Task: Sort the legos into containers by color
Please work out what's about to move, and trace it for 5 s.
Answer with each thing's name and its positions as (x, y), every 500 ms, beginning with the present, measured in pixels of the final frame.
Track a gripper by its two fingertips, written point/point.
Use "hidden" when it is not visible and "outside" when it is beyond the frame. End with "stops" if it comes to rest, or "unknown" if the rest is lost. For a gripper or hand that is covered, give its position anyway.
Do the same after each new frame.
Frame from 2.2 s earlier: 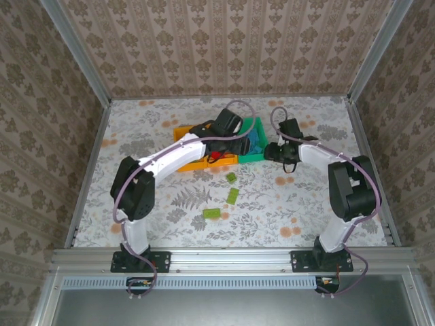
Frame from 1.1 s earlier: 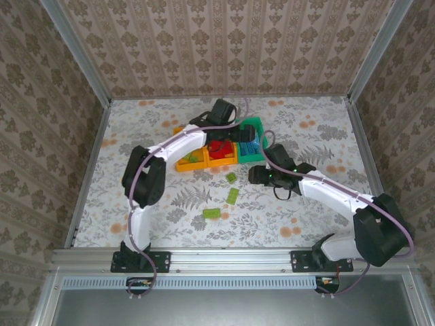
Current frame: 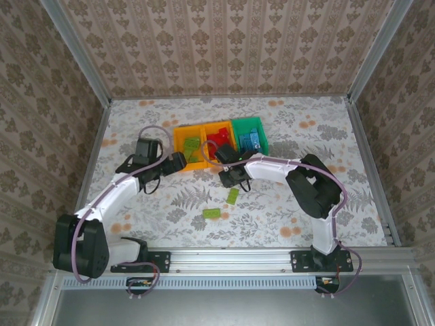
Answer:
rectangular green lego: (211, 213) (211, 213) (211, 213) (211, 213) (211, 213) hidden hidden hidden hidden (192, 155) (193, 154)
robot's left gripper: (161, 169)/(181, 161) (158, 181)/(179, 173) (159, 189)/(180, 182) (179, 198)/(202, 197) (200, 208)/(223, 209) (201, 214)/(225, 215) (203, 215)/(217, 216) (190, 195)/(205, 195) (180, 154)/(194, 153) (181, 149)/(197, 149) (179, 147)/(201, 146)
robot's right gripper: (227, 181)/(233, 178) (198, 158)/(204, 157) (186, 149)/(195, 150) (183, 147)/(198, 148) (214, 143)/(231, 145) (237, 148)/(255, 151) (244, 150)/(262, 153) (239, 167)/(258, 168) (229, 189)/(247, 190) (224, 192)/(242, 194) (229, 193)/(242, 194)

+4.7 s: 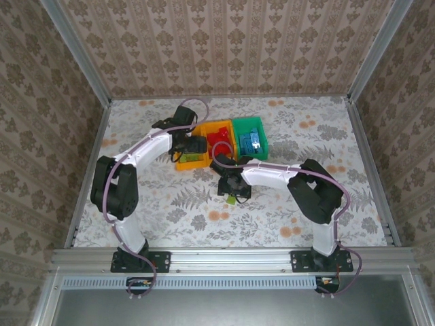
flat rectangular green lego: (232, 196) (235, 197) (215, 183) (198, 157) (188, 148) (185, 149) stops
robot's left gripper: (180, 149)/(201, 149) (173, 143)/(197, 141) (152, 153)/(175, 147) (144, 164)/(167, 157) (146, 170)/(168, 162) (143, 171)/(165, 163) (135, 165)/(159, 159) (128, 161)/(153, 158) (129, 161)/(154, 159) (127, 155)/(151, 154) (128, 156)/(151, 155)
robot's right gripper: (225, 192)/(242, 194) (233, 194)/(240, 194) (212, 179)/(219, 180) (193, 140)/(199, 142) (185, 133)/(198, 139) (198, 138)/(218, 139) (280, 152)/(306, 151) (295, 156)/(320, 158) (297, 149)/(321, 152) stops

